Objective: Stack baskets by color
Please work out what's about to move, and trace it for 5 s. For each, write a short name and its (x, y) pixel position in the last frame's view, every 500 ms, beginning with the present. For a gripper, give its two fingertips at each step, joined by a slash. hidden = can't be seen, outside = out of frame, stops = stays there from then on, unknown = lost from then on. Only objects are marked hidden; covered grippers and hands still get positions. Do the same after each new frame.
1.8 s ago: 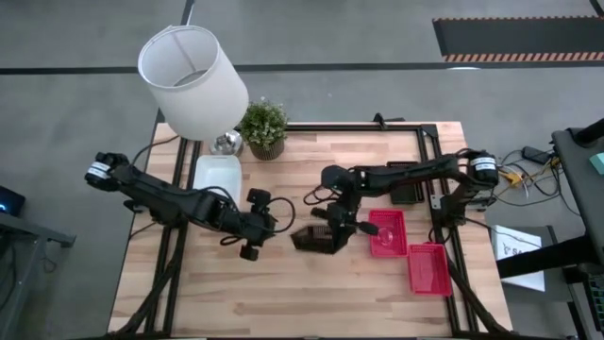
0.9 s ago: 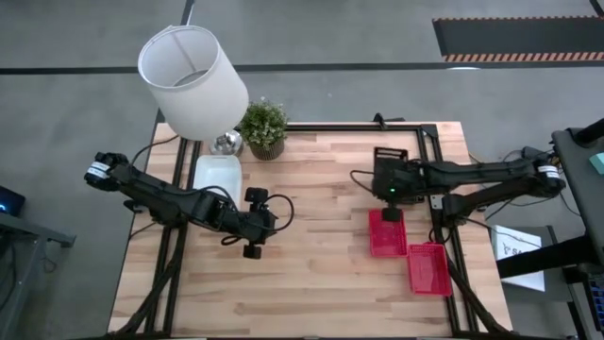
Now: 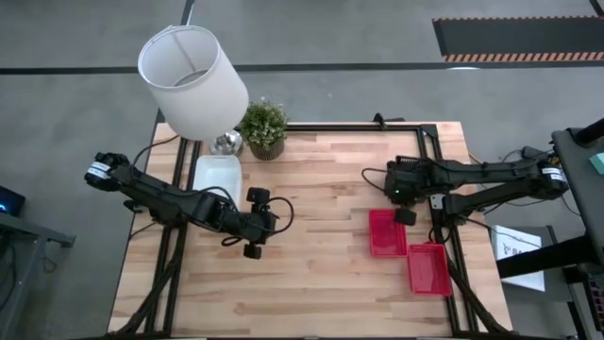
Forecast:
robot's left gripper: (280, 218)/(278, 230) (280, 218)/(278, 230) (280, 218)/(278, 230) (279, 218)/(278, 230) (280, 218)/(278, 230) (280, 218)/(279, 230) (281, 219)/(280, 231) (290, 229)/(289, 241) (301, 237)/(299, 250) stops
robot's right gripper: (395, 198)/(395, 198) (393, 201)/(393, 201) (393, 199)/(393, 197) (397, 201)/(398, 195) (397, 199)/(397, 199) (393, 197)/(393, 197) (386, 219)/(386, 219) (415, 275)/(415, 275) (427, 299)/(427, 290) (426, 301)/(425, 291) (427, 297)/(427, 297)

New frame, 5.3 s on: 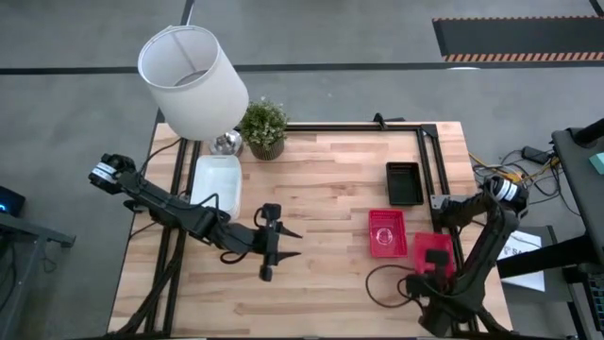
red plastic basket: (434, 258) (421, 238) (399, 230) (390, 228) (388, 232) (387, 234) (386, 235) (384, 234) stops
robot's left gripper: (302, 239)/(300, 252) (304, 234)/(303, 248) (302, 232)/(301, 246) (302, 232)/(301, 246) (302, 232)/(301, 246) (302, 232)/(301, 246) (302, 232)/(301, 246) (301, 232)/(300, 246) (299, 233)/(298, 246) (259, 238)/(258, 240) (237, 219)/(237, 219)
robot's right gripper: (431, 285)/(431, 285) (418, 262)/(418, 262) (391, 253)/(391, 253) (387, 251)/(387, 251) (388, 253)/(388, 250) (386, 261)/(386, 254) (381, 255)/(380, 255) (378, 253)/(378, 251) (377, 250)/(377, 239) (346, 226)/(346, 225) (367, 200)/(367, 200)

